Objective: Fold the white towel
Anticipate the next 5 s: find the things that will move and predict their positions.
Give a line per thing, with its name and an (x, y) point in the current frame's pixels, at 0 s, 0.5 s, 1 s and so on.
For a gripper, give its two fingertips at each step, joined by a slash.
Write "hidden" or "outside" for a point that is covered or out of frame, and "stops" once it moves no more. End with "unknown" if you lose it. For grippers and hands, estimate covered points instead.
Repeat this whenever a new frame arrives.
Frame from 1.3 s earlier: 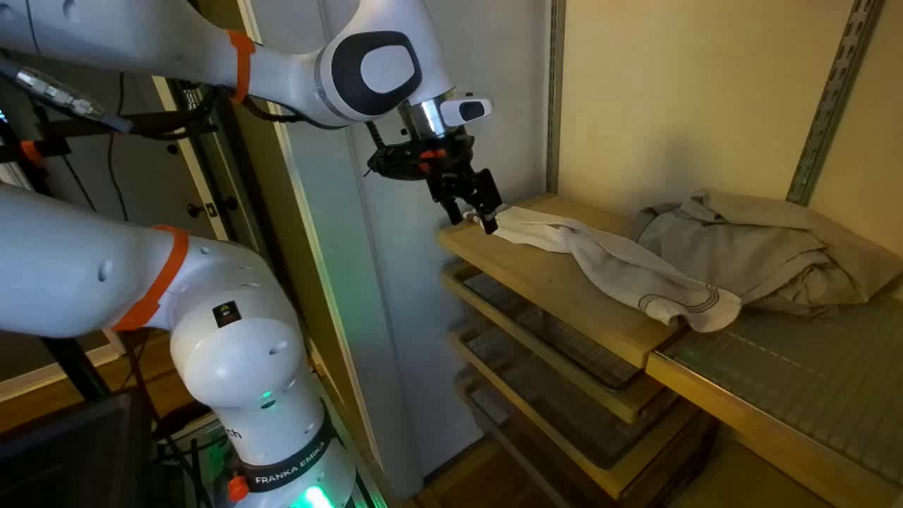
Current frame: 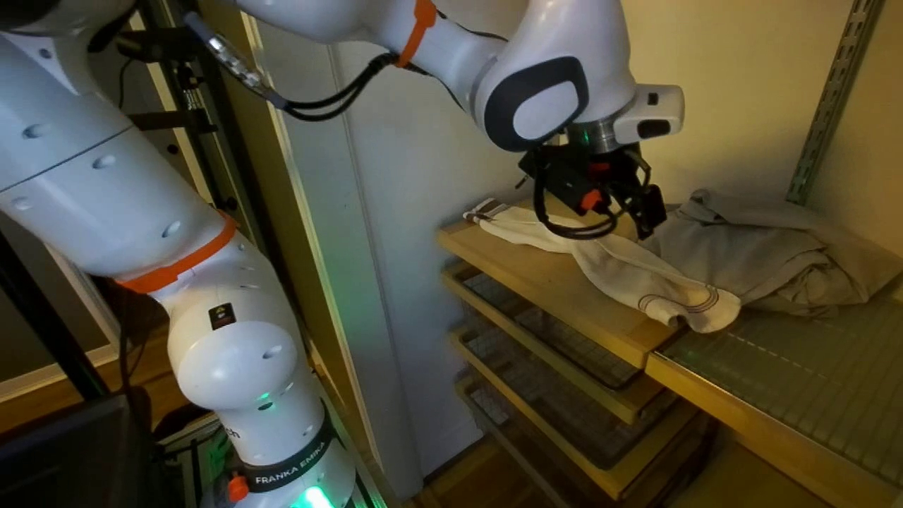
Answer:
white towel with stripes: (611, 262) (611, 262) (611, 262) (606, 259) (601, 255) (596, 250) (576, 225) (557, 201) (522, 203) (523, 215) (523, 218)
gripper: (645, 235)/(606, 208) (693, 276)/(655, 242) (695, 332)/(660, 291) (689, 321)/(666, 294) (678, 292)/(675, 289) (667, 235)/(665, 234) (604, 151)/(603, 151) (536, 112)/(535, 112) (484, 124)/(483, 124) (504, 160)/(503, 159) (504, 168)/(503, 168)

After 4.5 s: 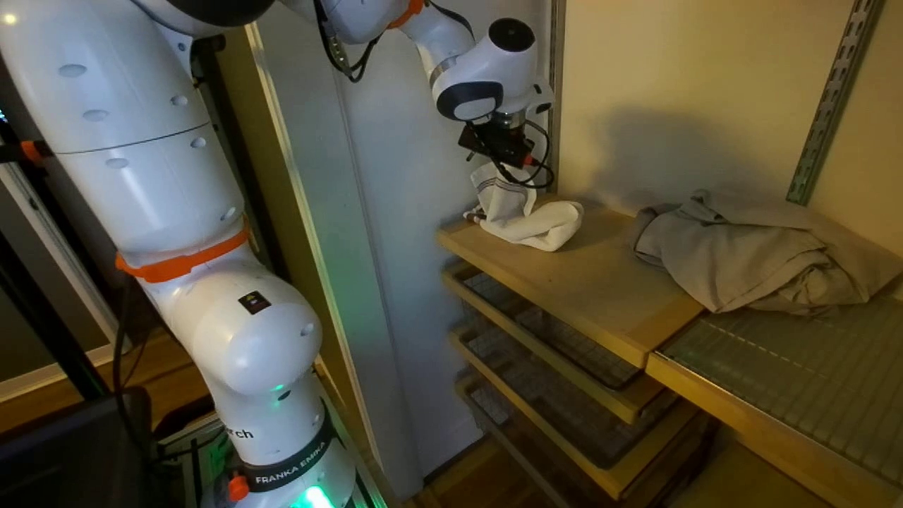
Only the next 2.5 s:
gripper: (505, 160)/(503, 160) (503, 170)/(502, 169) (514, 186)/(501, 180) (537, 172)/(506, 157) (538, 191)/(502, 179) (519, 168)/(481, 160)

